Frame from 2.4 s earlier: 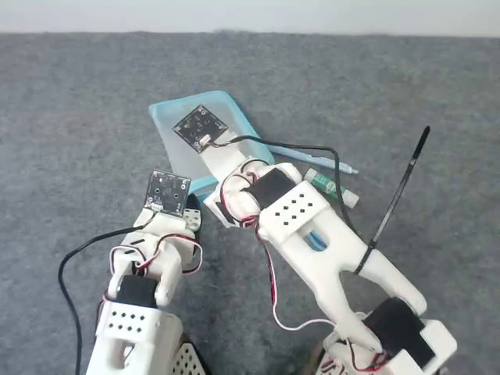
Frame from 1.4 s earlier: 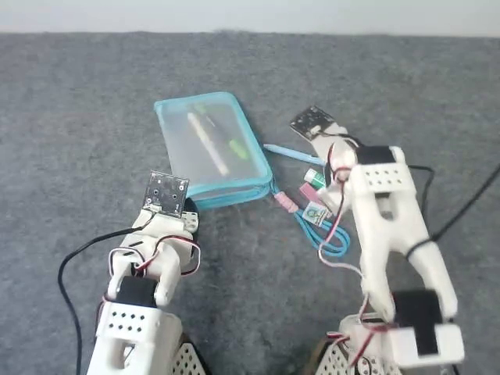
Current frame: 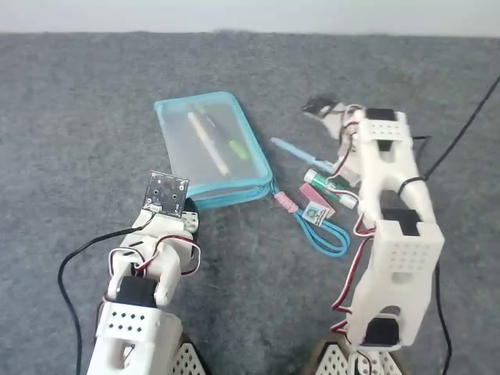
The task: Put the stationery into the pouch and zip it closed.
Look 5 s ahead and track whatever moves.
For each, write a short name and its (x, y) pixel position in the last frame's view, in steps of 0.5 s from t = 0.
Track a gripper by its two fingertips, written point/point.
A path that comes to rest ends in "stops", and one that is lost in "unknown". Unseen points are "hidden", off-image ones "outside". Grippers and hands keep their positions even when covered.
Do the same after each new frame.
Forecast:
translucent blue zip pouch: (212, 150) (212, 150) (212, 150) (212, 150) (212, 150) (212, 150) (205, 148) (207, 149) (221, 156) (228, 161) (225, 161)
light blue pen: (316, 161) (352, 170) (334, 191) (284, 220) (286, 215) (250, 199) (228, 180) (220, 168) (231, 168) stops
cream pen: (209, 144) (209, 144) (209, 144) (209, 144) (209, 144) (209, 144) (206, 141) (212, 141) (231, 145) (242, 147) (239, 147)
green-capped pen: (222, 133) (222, 133) (222, 133) (222, 133) (222, 133) (222, 133) hidden hidden hidden (251, 148) (249, 149)
right gripper: (340, 176)/(345, 169) (372, 183)/(377, 176) (363, 209)/(370, 202) (319, 241)/(325, 233) (305, 227)/(311, 220) (252, 205)/(259, 198) (240, 190)/(250, 180) (253, 183)/(266, 172) (303, 191)/(318, 178) (335, 197)/(351, 183) (339, 201)/(353, 187)

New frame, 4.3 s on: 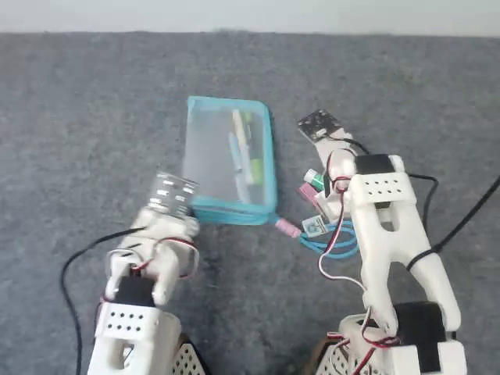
translucent blue zip pouch: (230, 161) (226, 161) (223, 161) (223, 161) (223, 161) (223, 161) (223, 161) (223, 160) (221, 156) (210, 152) (207, 155)
light blue pen: (238, 167) (235, 167) (232, 166) (232, 166) (232, 166) (232, 166) (232, 166) (232, 166) (232, 162) (224, 156) (215, 159)
green and white glue stick: (331, 188) (331, 188) (331, 188) (336, 187) (345, 185) (318, 187) (249, 228) (232, 213) (230, 187) (227, 176) (208, 176)
cream pen: (243, 147) (240, 147) (237, 148) (237, 148) (237, 148) (237, 148) (237, 148) (237, 147) (234, 143) (222, 138) (216, 141)
left gripper: (184, 201)/(190, 202) (180, 202)/(186, 204) (177, 203)/(182, 205) (177, 203)/(182, 205) (177, 203)/(182, 205) (177, 203)/(182, 205) (177, 203)/(182, 205) (180, 203)/(185, 205) (192, 203)/(198, 205) (196, 203)/(202, 205) (175, 202)/(180, 203)
right gripper: (333, 195)/(350, 181) (337, 199)/(352, 186) (341, 203)/(355, 190) (346, 202)/(356, 191) (353, 201)/(362, 191) (337, 208)/(346, 197) (271, 243)/(278, 230) (246, 224)/(252, 213) (236, 201)/(246, 191) (230, 193)/(248, 182) (289, 194)/(306, 183)

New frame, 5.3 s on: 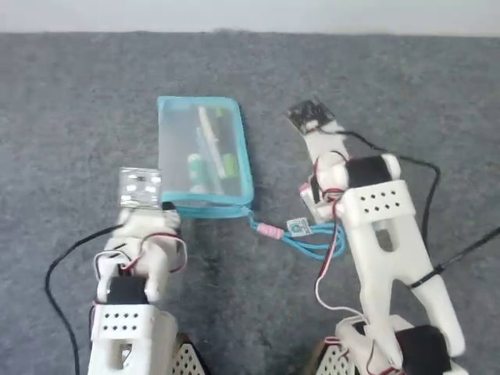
translucent blue zip pouch: (205, 158) (227, 161) stops
light blue pen: (209, 161) (236, 165) stops
green and white glue stick: (198, 177) (227, 170) (227, 170) (227, 170) (227, 170) (227, 170) (227, 170) (227, 170) (227, 169) stops
pink eraser: (317, 200) (317, 200) (317, 200) (317, 200) (327, 201) (326, 206) (289, 217) (257, 234) hidden hidden hidden
cream pen: (212, 142) (239, 145) stops
green-capped pen: (225, 142) (251, 147) stops
left gripper: (162, 201)/(167, 202) (189, 206)/(195, 207) stops
right gripper: (323, 195)/(341, 183) (320, 210)/(338, 197) (315, 210)/(332, 197) (315, 209)/(329, 198) (325, 209)/(336, 200) (327, 217)/(338, 207) (296, 233)/(306, 223) (268, 251)/(277, 239) (252, 248)/(261, 236) (243, 231)/(253, 221) (247, 227)/(257, 217)

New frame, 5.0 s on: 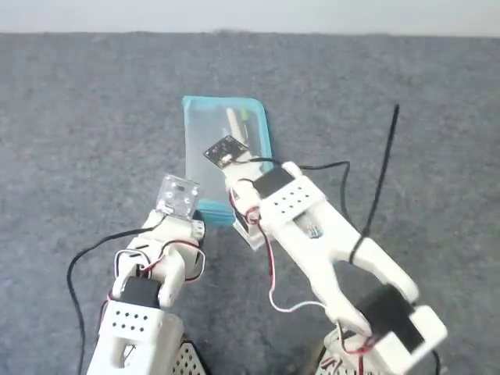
translucent blue zip pouch: (230, 162) (237, 159) (254, 158) (258, 157) (260, 156) (260, 155) (255, 151) (261, 159) stops
light blue pen: (238, 166) (246, 162) (267, 158) (270, 155) (270, 154) (270, 152) (265, 147) (268, 151) stops
green and white glue stick: (229, 166) (237, 162) (253, 152) (251, 142) (248, 138) (244, 136) (237, 133) (241, 134) stops
pink eraser: hidden (263, 198) (281, 200) (266, 211) hidden hidden (245, 155) (246, 158) stops
cream pen: (241, 146) (248, 145) (270, 148) (273, 148) hidden hidden hidden hidden (274, 145) stops
green-capped pen: (252, 147) (259, 145) (281, 149) (284, 149) hidden hidden hidden hidden (284, 145) stops
left gripper: (192, 208)/(198, 209) (204, 202)/(209, 204) (209, 176)/(215, 181) (212, 174)/(218, 181) (221, 180)/(227, 186) (231, 187)/(238, 192) (230, 184)/(238, 189) (232, 187)/(238, 194) stops
right gripper: (247, 227)/(257, 217) (265, 213)/(276, 204) (284, 216)/(296, 207) (271, 227)/(282, 217) (261, 203)/(273, 194) (253, 170)/(265, 162) (249, 166)/(265, 156) (275, 171)/(299, 154) (283, 203)/(314, 175) (289, 206)/(319, 173) (308, 202)/(326, 188)

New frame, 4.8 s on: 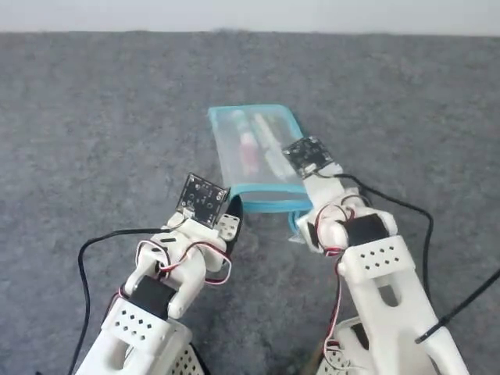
translucent blue zip pouch: (265, 159) (265, 159) (277, 164) (286, 168) (280, 163) (273, 161) (272, 161) (270, 161) (270, 161) (269, 159) (268, 154)
light blue pen: (271, 152) (271, 152) (285, 158) (296, 162) (287, 158) (277, 155) (277, 155) (277, 155) (277, 155) (277, 155) (278, 151)
green and white glue stick: (245, 134) (246, 134) (264, 138) (279, 140) (270, 136) (255, 134) (255, 133) (257, 132) (261, 134) (261, 132) (264, 130)
pink eraser: (249, 158) (249, 158) (264, 161) (276, 163) (268, 160) (255, 159) (255, 158) (255, 158) (260, 159) (260, 158) (265, 153)
cream pen: (274, 145) (274, 145) (291, 154) (305, 160) (297, 154) (286, 150) (285, 151) (284, 152) (285, 152) (284, 152) hidden
green-capped pen: (284, 145) (284, 145) (302, 156) (315, 164) (307, 158) (296, 152) (296, 152) (295, 154) (295, 155) (294, 154) hidden
left gripper: (232, 187)/(238, 194) (232, 187)/(238, 194) (230, 187)/(236, 193) (229, 188)/(235, 194) (228, 189)/(234, 195) (224, 186)/(231, 193) (224, 186)/(231, 193) (223, 186)/(230, 195) (223, 186)/(230, 195) (223, 185)/(230, 193) (212, 179)/(234, 184)
right gripper: (309, 202)/(333, 184) (305, 202)/(316, 195) (284, 208)/(293, 201) (266, 214)/(274, 207) (275, 223)/(292, 207) (295, 223)/(325, 193) (294, 217)/(325, 185) (287, 221)/(314, 190) (282, 222)/(307, 195) (287, 209)/(301, 191) (292, 186)/(300, 179)

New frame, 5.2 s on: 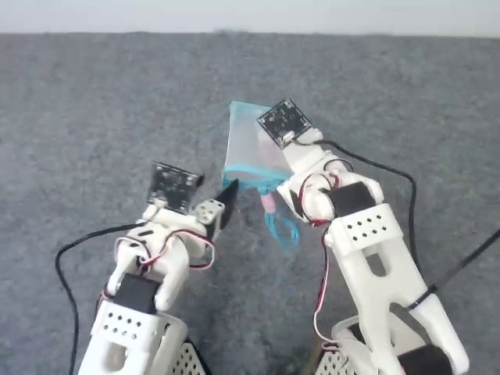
translucent blue zip pouch: (268, 151) (272, 137) (268, 136) (256, 152) (265, 145) (274, 139) (278, 135) (280, 132) (282, 131) (287, 127) (302, 116)
light blue pen: (278, 149) (284, 136) (280, 136) (266, 152) (274, 145) (282, 138) (285, 132) (288, 129) (289, 128) (296, 124) (311, 112)
green and white glue stick: (266, 129) hidden hidden (254, 131) (261, 122) (268, 113) (272, 109) (274, 106) (274, 106) (279, 102) (296, 91)
pink eraser: (269, 150) hidden hidden (256, 153) (265, 147) (273, 141) (276, 141) (278, 141) (280, 140) (287, 136) (306, 125)
cream pen: hidden hidden hidden hidden hidden (289, 135) (292, 130) (294, 126) (295, 126) (299, 123) (316, 112)
green-capped pen: hidden hidden hidden hidden hidden hidden hidden (303, 129) (303, 129) (308, 124) (323, 112)
left gripper: (205, 175)/(237, 179) (213, 187)/(253, 204) (219, 194)/(262, 218) (220, 194)/(257, 216) (217, 193)/(238, 206) (213, 193)/(220, 197) (213, 192)/(220, 196) (212, 191)/(220, 195) (212, 191)/(219, 195) (206, 187)/(213, 190) (198, 184)/(205, 186)
right gripper: (293, 176)/(300, 170) (292, 171)/(299, 165) (287, 179)/(294, 173) (278, 200)/(285, 193) (291, 194)/(298, 188) (303, 188)/(310, 182) (306, 188)/(313, 182) (308, 187)/(315, 181) (311, 185)/(318, 179) (325, 176)/(332, 170) (345, 166)/(352, 162)

